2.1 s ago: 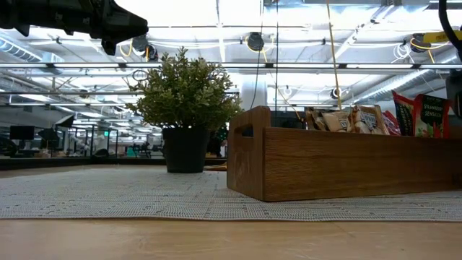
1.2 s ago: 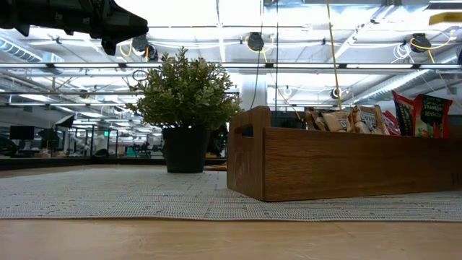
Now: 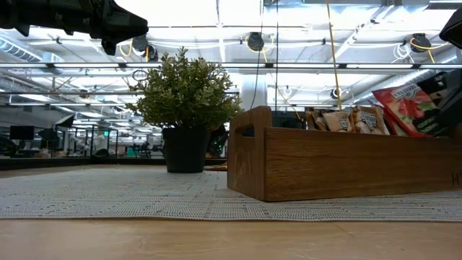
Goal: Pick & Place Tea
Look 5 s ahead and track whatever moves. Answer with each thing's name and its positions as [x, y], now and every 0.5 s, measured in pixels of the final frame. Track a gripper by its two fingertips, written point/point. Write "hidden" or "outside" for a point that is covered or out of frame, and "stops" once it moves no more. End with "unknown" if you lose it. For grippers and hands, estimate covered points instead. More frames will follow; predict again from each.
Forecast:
red strawberry tea packet: [411, 112] [411, 112] [420, 109] [430, 107] [416, 108] [416, 112] [423, 117] [424, 118] [424, 118] [424, 124] [427, 131]
robot's right gripper: [434, 123]/[434, 123] [432, 129]/[432, 129] [449, 134]/[445, 134] [459, 126]/[450, 125] [436, 125]/[435, 125] [439, 130]/[428, 129] [446, 104]/[420, 107] [456, 25]/[424, 40] [436, 42]/[434, 43] [412, 88]/[412, 88] [419, 112]/[419, 112]

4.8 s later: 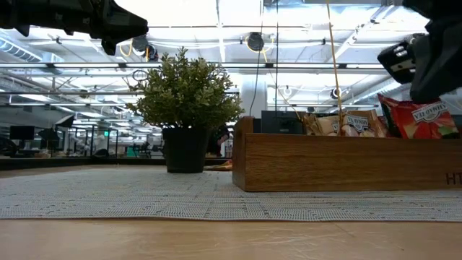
robot's right gripper: [414, 100]/[414, 100] [419, 109]/[419, 109] [408, 45]/[408, 45] [373, 35]/[373, 35] [348, 46]/[348, 46] [335, 59]/[335, 59] [278, 82]/[278, 82] [244, 122]/[247, 122] [247, 152]/[253, 152] [250, 163]/[255, 163] [277, 170]/[281, 170]

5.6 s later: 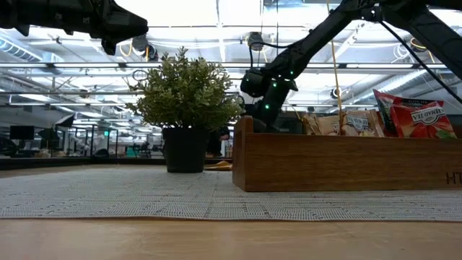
beige vanilla cinnamon tea packet: hidden hidden hidden hidden hidden hidden hidden hidden hidden [301, 88] [328, 91]
robot's right gripper: [248, 151]/[254, 150] [249, 159]/[254, 159] [270, 167]/[274, 166] [253, 157]/[260, 157] [242, 156]/[249, 156] [254, 165]/[261, 165] [255, 166]/[262, 166] [258, 166]/[260, 166] [272, 140]/[272, 140] [310, 89]/[310, 90] [360, 54]/[359, 55]

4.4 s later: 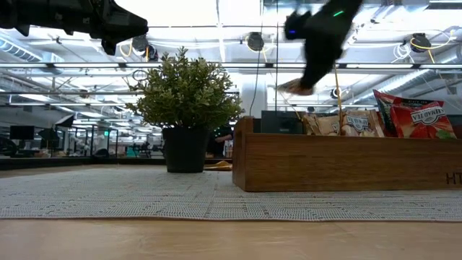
red strawberry tea packet: [424, 131] [424, 131] [424, 131] [422, 137] [419, 139] [418, 141] [413, 143] [414, 140] [416, 134] stops
beige vanilla cinnamon tea packet: [296, 87] [323, 91] [349, 94] [348, 108] [346, 108] [344, 109] [340, 112] [343, 110] [350, 110] [348, 112] [346, 112]
robot's right gripper: [301, 93]/[301, 93] [343, 69]/[342, 69] [363, 97]/[362, 97] [343, 120]/[342, 119] [342, 123]/[340, 120] [338, 122]/[336, 120] [340, 129]/[336, 125] [340, 126]/[331, 116] [348, 97]/[337, 89] [368, 18]/[350, 26] [323, 57]/[321, 58]

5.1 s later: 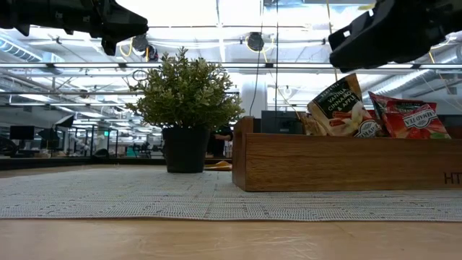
beige vanilla cinnamon tea packet: [346, 112] [350, 123] [353, 126] [354, 124] stops
orange mango tea packet: hidden hidden hidden hidden hidden hidden hidden hidden [294, 97] [289, 72] [264, 68]
robot's right gripper: [328, 62]/[328, 62] [335, 99]/[335, 99] [355, 105]/[355, 105] [366, 23]/[366, 23] [343, 107]/[343, 107] [342, 140]/[352, 146] [337, 161]/[347, 168] [343, 163]/[346, 165] [308, 120]/[308, 120] [293, 61]/[293, 61] [275, 63]/[275, 63]

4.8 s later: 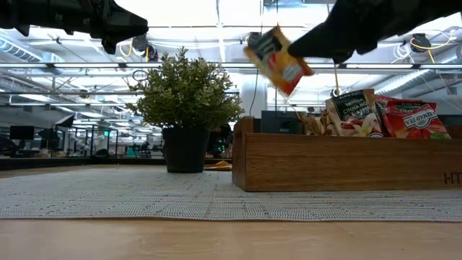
orange mango tea packet: [279, 61] [243, 79] [255, 96] [259, 105] [283, 132] [291, 147] [291, 147] [285, 152] [282, 151] [282, 147] [281, 139]
robot's right gripper: [288, 53]/[288, 53] [257, 70]/[257, 70] [271, 86]/[271, 86] [272, 96]/[272, 96] [271, 97]/[272, 97] [266, 78]/[269, 80] [290, 106]/[289, 117] [279, 115]/[278, 128] [282, 117]/[280, 130] [284, 117]/[282, 128] [281, 104]/[278, 116]

